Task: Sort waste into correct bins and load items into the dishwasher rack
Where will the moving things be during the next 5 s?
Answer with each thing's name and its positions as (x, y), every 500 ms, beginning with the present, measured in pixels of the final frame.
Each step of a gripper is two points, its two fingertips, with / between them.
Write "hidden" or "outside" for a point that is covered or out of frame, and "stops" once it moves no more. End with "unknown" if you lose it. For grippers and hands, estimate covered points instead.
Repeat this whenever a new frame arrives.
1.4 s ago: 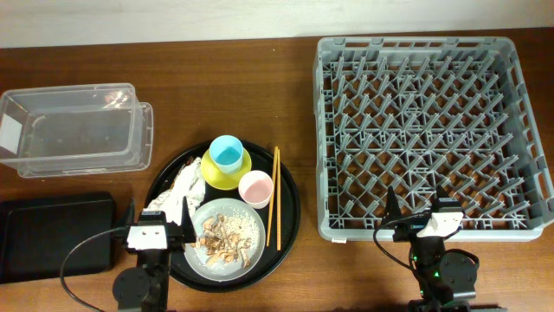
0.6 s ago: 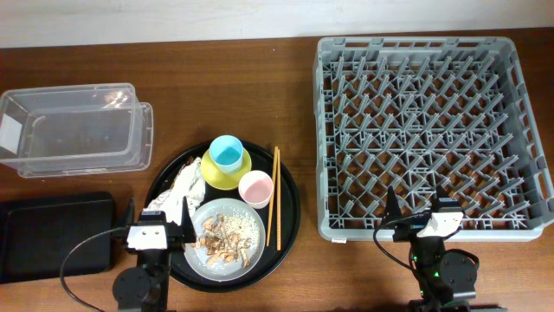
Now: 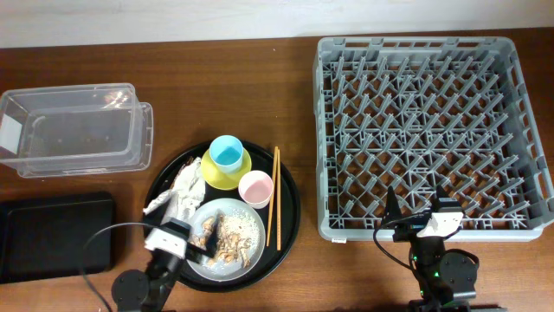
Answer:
crumpled white napkin: (178, 192) (178, 194) (178, 195) (182, 196) (175, 186) (147, 127) (109, 126) (100, 132) stops
gold foil wrapper: hidden hidden hidden hidden (184, 192) (184, 192) (184, 192) (184, 192) (184, 192) (181, 190) (173, 185)
robot's left gripper: (167, 195)/(212, 209) (188, 185)/(229, 209) (164, 178)/(195, 173) (162, 192)/(180, 186) (166, 185)/(166, 185) (148, 126)/(148, 126) (46, 100)/(56, 90) (111, 163)/(150, 137) (150, 201)/(176, 191) (171, 190)/(191, 185) (176, 188)/(176, 188)

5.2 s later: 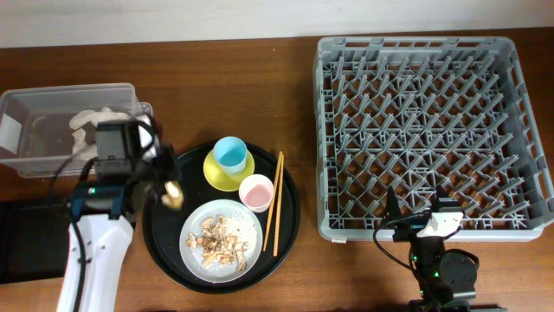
gold foil wrapper: (170, 184) (120, 154) (78, 129) stops
pink cup: (256, 192) (256, 192) (256, 192) (256, 192) (256, 192) (256, 192) (256, 192) (256, 192) (256, 192) (262, 188) (309, 157)
robot's left gripper: (166, 162)/(166, 162) (45, 118)/(69, 85) (160, 254)/(192, 225) (197, 219)/(234, 219) (216, 205)/(249, 202) (145, 208)/(176, 183) (116, 220)/(145, 181) stops
robot's right gripper: (391, 188)/(437, 186) (391, 188)/(437, 186) (391, 188)/(437, 186) (391, 188)/(437, 186) (391, 188)/(437, 186) (391, 188)/(437, 186) (391, 188)/(437, 186) (407, 174)/(424, 161) (227, 196)/(256, 178) (239, 207)/(250, 200) (340, 106)/(341, 106)

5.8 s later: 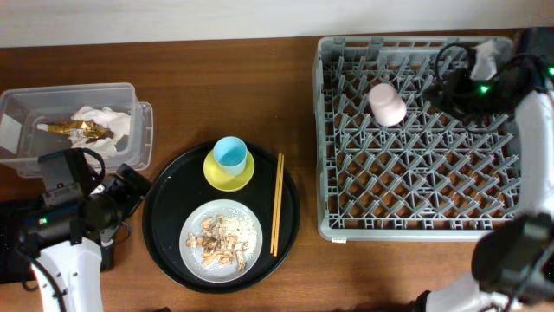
light blue cup: (230, 155) (232, 153) (263, 116) (410, 96) (399, 134) (393, 159) (394, 163) stops
yellow bowl: (229, 168) (229, 168) (229, 165) (229, 163) (229, 163) (229, 163) (229, 163) (229, 163) (229, 163) (229, 163) (248, 143)
robot's right gripper: (423, 95)/(431, 100) (228, 154)/(250, 145) (214, 170)/(222, 163) (391, 88)/(392, 88) (374, 137)/(375, 140) (439, 122)/(446, 125) (410, 160)/(410, 160) (391, 96)/(392, 96) (248, 150)/(271, 143) (202, 188)/(218, 169) (211, 178)/(211, 178)

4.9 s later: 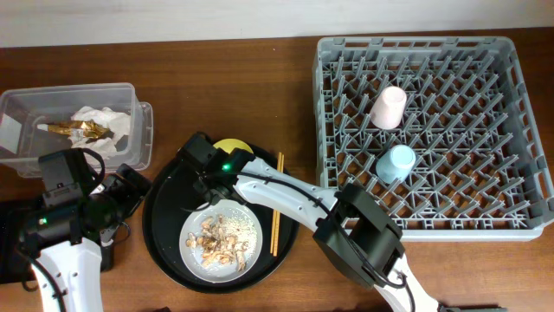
yellow bowl: (229, 163) (327, 63) (377, 45) (388, 67) (390, 71) stops
robot's right gripper: (212, 182)/(213, 181) (386, 24)/(386, 24) (373, 29)/(373, 30) (525, 25)/(541, 40) (346, 66)/(389, 75) (332, 55)/(374, 64) (329, 47)/(369, 55) (328, 37)/(368, 45) (322, 28)/(356, 33) (382, 41)/(383, 41) (402, 67)/(402, 67)

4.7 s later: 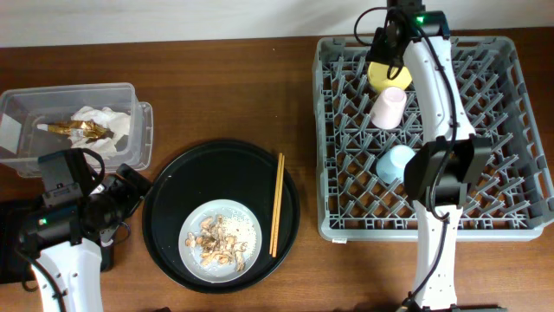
wooden chopstick: (279, 205) (279, 205) (279, 205) (279, 205) (279, 205) (279, 205) (279, 205) (279, 205) (279, 205) (279, 205) (302, 175)
robot's right gripper: (387, 56)/(387, 56) (426, 71)/(426, 71) (337, 105)/(383, 108) (281, 125)/(327, 121) (279, 118)/(322, 119) (282, 117)/(326, 117) (281, 120)/(324, 120) (281, 120)/(324, 120) (288, 119)/(316, 121) (281, 206)/(292, 205) (276, 205)/(287, 205)

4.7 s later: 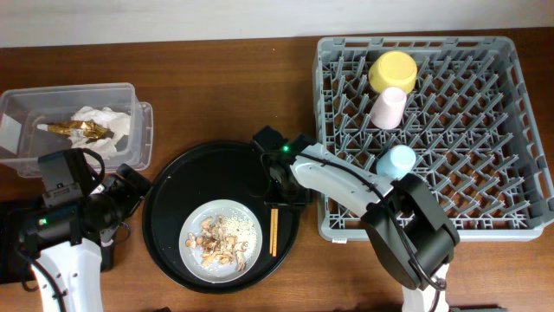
wooden chopstick: (279, 205) (313, 159) (348, 113) (362, 104) (357, 123) stops
wooden chopstick: (275, 203) (268, 204) (261, 204) (258, 205) (258, 205) (288, 185) (344, 147) stops
robot's left gripper: (115, 221)/(143, 182) (115, 221)/(143, 182) (115, 221)/(144, 182) (116, 221)/(144, 182) (116, 221)/(144, 182) (115, 221)/(144, 182) (115, 221)/(143, 182) (115, 220)/(143, 182) (115, 221)/(144, 182) (166, 214)/(211, 197) (239, 220)/(275, 209)
robot's right gripper: (277, 207)/(289, 206) (274, 204)/(285, 203) (282, 173)/(283, 173) (346, 98)/(372, 94) (246, 175)/(260, 170) (260, 180)/(261, 180) (363, 95)/(372, 94) (441, 104)/(491, 124) (495, 112)/(544, 143) stops

